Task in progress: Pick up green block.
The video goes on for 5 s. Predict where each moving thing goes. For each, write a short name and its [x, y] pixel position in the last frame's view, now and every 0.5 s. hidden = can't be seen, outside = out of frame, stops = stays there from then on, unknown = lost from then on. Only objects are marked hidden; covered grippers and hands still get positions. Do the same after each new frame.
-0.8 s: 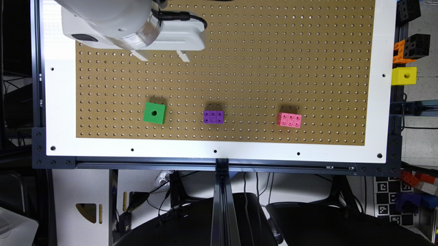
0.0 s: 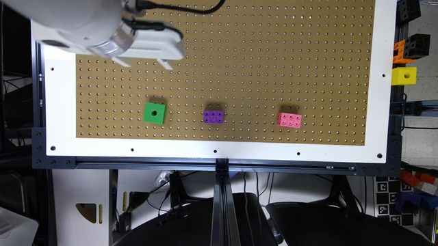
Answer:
gripper: [147, 63] [127, 83] [125, 100] [134, 103] [142, 105] [150, 110] [154, 110] [155, 113] [156, 115] [156, 116] [153, 115]

